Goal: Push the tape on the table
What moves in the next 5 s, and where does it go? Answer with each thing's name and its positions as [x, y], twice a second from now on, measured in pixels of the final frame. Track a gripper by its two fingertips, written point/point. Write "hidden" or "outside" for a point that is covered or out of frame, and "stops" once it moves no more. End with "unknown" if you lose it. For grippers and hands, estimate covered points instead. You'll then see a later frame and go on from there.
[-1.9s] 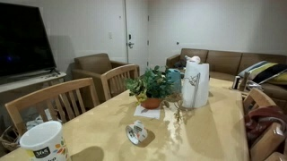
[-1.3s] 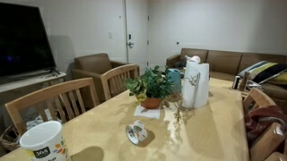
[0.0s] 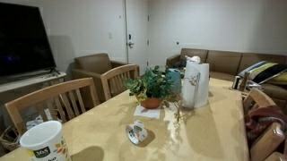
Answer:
gripper: outside outside outside outside outside outside outside [253, 143]/[254, 144] [255, 150]/[255, 150] outside [203, 157]/[203, 157]

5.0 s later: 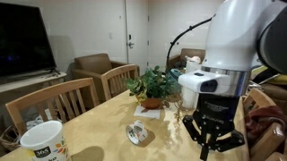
gripper: [203, 157]/[203, 157] [195, 155]/[196, 155] [201, 157]/[201, 157] [187, 156]/[188, 156] [172, 150]/[172, 150] [168, 150]/[168, 151] [169, 156]/[169, 156] [159, 150]/[160, 150] [155, 147]/[155, 147] [158, 152]/[158, 152] [159, 154]/[160, 154]

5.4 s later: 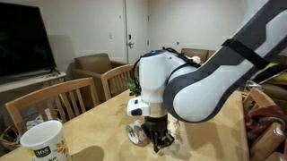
gripper: [157, 150]/[157, 150] [155, 148]/[155, 148] [155, 148]/[155, 148] [155, 148]/[155, 148] [145, 144]/[145, 144] [139, 140]/[139, 140] [138, 148]/[138, 148] [143, 143]/[143, 143] [149, 141]/[150, 141] stops

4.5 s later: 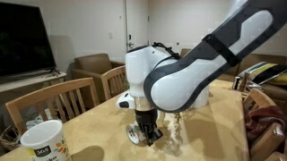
roll of tape with printed label: [136, 132] [136, 132] [133, 129] [132, 129] [137, 132] [138, 134] [136, 131] [132, 127] [132, 126] [133, 125] [131, 121]
gripper: [150, 144]/[150, 144] [150, 141]/[150, 141] [144, 131]/[144, 131] [141, 128]/[141, 128] [148, 130]/[148, 130] [152, 141]/[152, 141] [154, 147]/[154, 147] [148, 131]/[149, 131] [144, 131]/[144, 131] [136, 131]/[136, 131] [135, 135]/[135, 135]

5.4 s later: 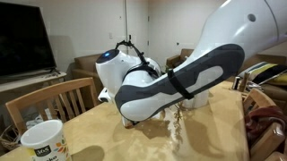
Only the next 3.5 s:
roll of tape with printed label: [130, 118] [126, 108] [125, 101] hidden hidden hidden hidden hidden
gripper: [134, 123]/[134, 123] [129, 103]/[130, 104] [122, 88]/[122, 88] [137, 76]/[137, 77] [146, 79]/[146, 79] [147, 81]/[147, 81] [147, 82]/[147, 82] [140, 86]/[140, 89]

